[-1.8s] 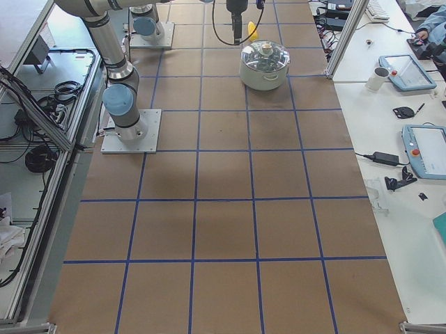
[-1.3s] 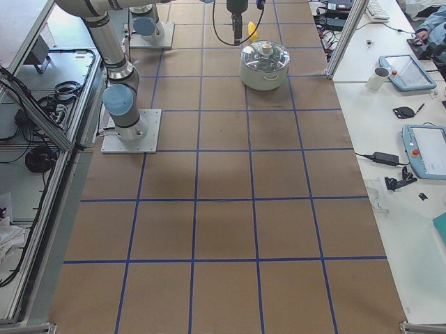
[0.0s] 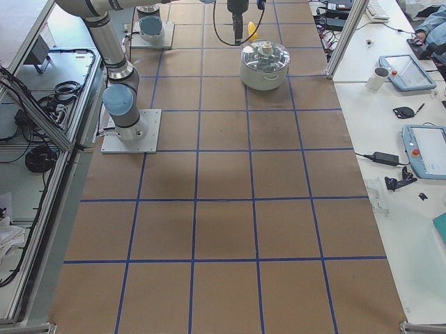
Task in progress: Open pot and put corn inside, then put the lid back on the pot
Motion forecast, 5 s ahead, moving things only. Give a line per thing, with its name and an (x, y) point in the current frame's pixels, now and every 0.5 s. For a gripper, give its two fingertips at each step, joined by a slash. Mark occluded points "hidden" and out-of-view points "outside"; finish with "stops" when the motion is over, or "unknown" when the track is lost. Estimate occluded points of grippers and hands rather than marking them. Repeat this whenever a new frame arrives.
glass pot lid: (265, 56) (265, 56) (265, 56) (265, 56) (265, 56) (265, 56) (265, 56) (265, 56) (265, 53) (264, 47) (254, 46)
yellow corn cob: (252, 31) (252, 31) (252, 31) (252, 31) (252, 31) (252, 31) hidden hidden hidden (254, 16) (260, 18)
robot's left gripper: outside outside/(247, 0) (256, 10)/(244, 13) (255, 20)/(242, 21) (260, 24)/(247, 25) (260, 29)/(247, 29) (258, 32)/(245, 32) (257, 34)/(246, 34) (255, 31)/(249, 31) (257, 19)/(252, 20) (263, 13)/(257, 14)
robot's right gripper: (237, 34)/(238, 46) (237, 34)/(238, 47) (236, 34)/(238, 47) (247, 34)/(249, 47) (262, 36)/(262, 49) (265, 40)/(265, 52) (267, 44)/(268, 56) (268, 46)/(269, 57) (269, 48)/(269, 55) (269, 39)/(270, 46) (260, 37)/(261, 44)

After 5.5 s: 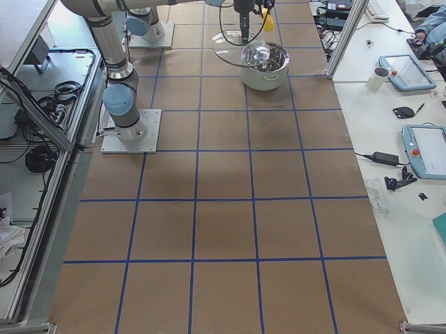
glass pot lid: (240, 48) (240, 48) (241, 48) (241, 48) (241, 48) (242, 48) (251, 47) (260, 47) (265, 48) (264, 51) (263, 53)
yellow corn cob: (268, 20) (268, 37) (267, 50) (265, 60) (263, 65) stops
robot's left gripper: (269, 20)/(264, 23) (270, 37)/(264, 39) (270, 51)/(264, 53) (271, 55)/(261, 59) (276, 40)/(261, 49) (276, 14)/(264, 22) outside/(261, 3) outside outside outside outside/(243, 0)
robot's right gripper: (246, 38)/(246, 45) (245, 38)/(245, 45) (245, 37)/(245, 44) (245, 37)/(246, 44) (245, 38)/(246, 45) (246, 37)/(246, 44) (256, 37)/(257, 44) (267, 38)/(267, 44) (267, 41)/(268, 48) (266, 44)/(267, 50) (267, 46)/(266, 52)

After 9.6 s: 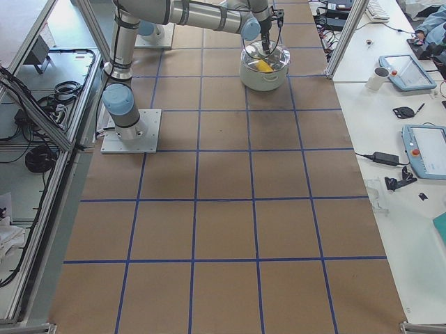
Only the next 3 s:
robot's right gripper: (269, 49)/(268, 56) (268, 50)/(268, 56) (268, 49)/(268, 56) (267, 39)/(268, 51) (249, 35)/(250, 47) (240, 33)/(241, 45) (239, 33)/(240, 45)

